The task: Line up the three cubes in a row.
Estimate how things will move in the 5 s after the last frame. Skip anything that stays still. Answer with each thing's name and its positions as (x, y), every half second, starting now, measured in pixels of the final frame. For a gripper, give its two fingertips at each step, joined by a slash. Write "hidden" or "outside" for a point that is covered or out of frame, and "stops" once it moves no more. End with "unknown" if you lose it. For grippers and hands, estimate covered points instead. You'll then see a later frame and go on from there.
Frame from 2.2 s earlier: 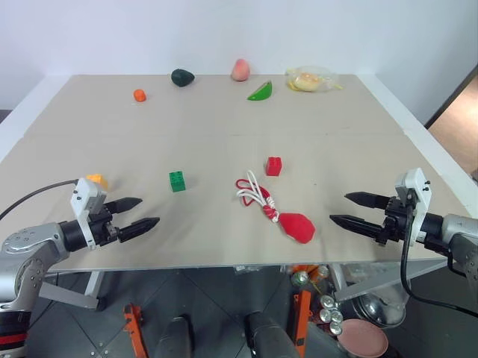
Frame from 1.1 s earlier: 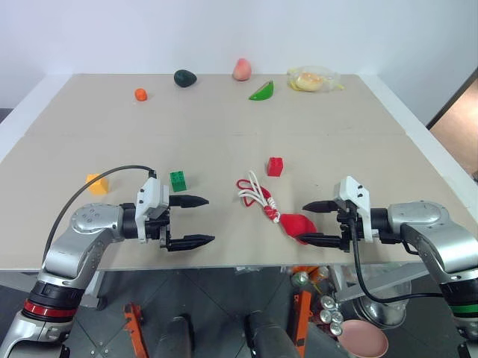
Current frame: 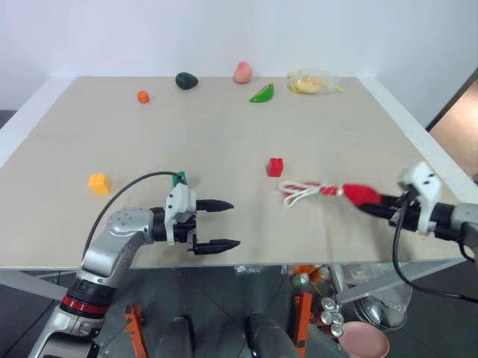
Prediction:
red drawstring pouch: (335, 193) (354, 168) (355, 163) stops
red cube: (275, 166) (275, 166) (275, 166) (275, 166) (275, 166) (275, 166) (275, 166) (277, 162) (276, 165) (263, 195) (261, 202)
left gripper: (235, 207)/(240, 242) (230, 203)/(238, 238) (224, 201)/(235, 234) (219, 190)/(232, 221) (217, 179)/(232, 207) (217, 171)/(235, 198) (216, 171)/(235, 197) (211, 175)/(227, 201) (203, 181)/(217, 210) (200, 194)/(211, 225) (191, 201)/(204, 232)
right gripper: (361, 196)/(355, 204) (363, 169)/(355, 174) (352, 161)/(333, 167) (329, 167)/(304, 177) (304, 170)/(279, 183) (286, 165)/(267, 179) (282, 164)/(265, 174) (284, 161)/(268, 170) (281, 162)/(270, 173) (265, 189)/(259, 206) (262, 196)/(258, 213)

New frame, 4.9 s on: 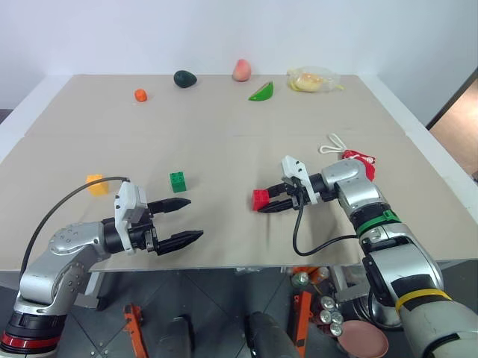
green cube: (178, 181) (178, 181) (178, 181) (178, 181) (178, 181) (178, 181) (179, 181) (180, 180) (201, 191) (226, 204) (226, 204)
left gripper: (191, 201)/(204, 232) (185, 196)/(200, 225) (178, 189)/(194, 216) (164, 187)/(183, 211) (155, 177)/(175, 197) (161, 170)/(178, 189) (171, 175)/(185, 189) (177, 178)/(189, 187) (199, 187)/(210, 199) (225, 198)/(233, 214) (226, 198)/(233, 214)
right gripper: (262, 194)/(258, 210) (273, 185)/(271, 207) (286, 172)/(287, 200) (284, 155)/(282, 187) (260, 155)/(251, 187) (267, 153)/(255, 184) (268, 160)/(256, 192) (269, 159)/(257, 192) (274, 164)/(264, 197) (290, 178)/(281, 210) (305, 188)/(297, 220)

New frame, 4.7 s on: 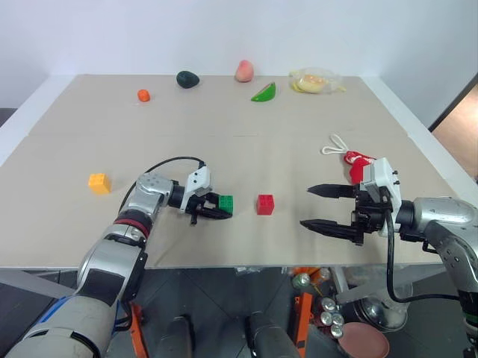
yellow cube: (99, 183) (99, 183) (99, 183) (99, 183) (99, 183) (99, 183) (99, 183) (99, 183) (99, 183) (101, 181) (131, 179)
left gripper: (225, 199)/(232, 216) (226, 197)/(234, 213) (226, 198)/(234, 214) (232, 195)/(235, 220) (188, 182)/(201, 202) (131, 167)/(157, 178) (71, 165)/(108, 163) (77, 179)/(111, 176) (84, 183)/(116, 182) (92, 182)/(115, 180) (124, 179)/(142, 180)
right gripper: (307, 189)/(300, 222) (304, 187)/(296, 218) (303, 186)/(294, 217) (302, 186)/(294, 217) (287, 183)/(281, 215) (268, 180)/(264, 212) (252, 177)/(250, 211) (249, 181)/(246, 214) (255, 180)/(252, 214) (260, 180)/(254, 214) (274, 170)/(268, 203)

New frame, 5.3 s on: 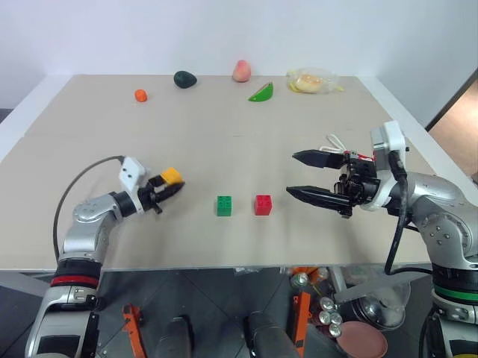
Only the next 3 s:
yellow cube: (173, 178) (184, 206) (190, 204) stops
left gripper: (167, 177)/(184, 183) (183, 198)/(193, 216) (189, 196)/(199, 214) (191, 195)/(200, 213) (191, 196)/(199, 219) (178, 195)/(183, 223) (136, 194)/(151, 213)
right gripper: (292, 155)/(286, 189) (301, 159)/(291, 189) (305, 158)/(294, 188) (310, 157)/(298, 187) (313, 155)/(302, 186) (316, 147)/(305, 176) (323, 157)/(304, 175)

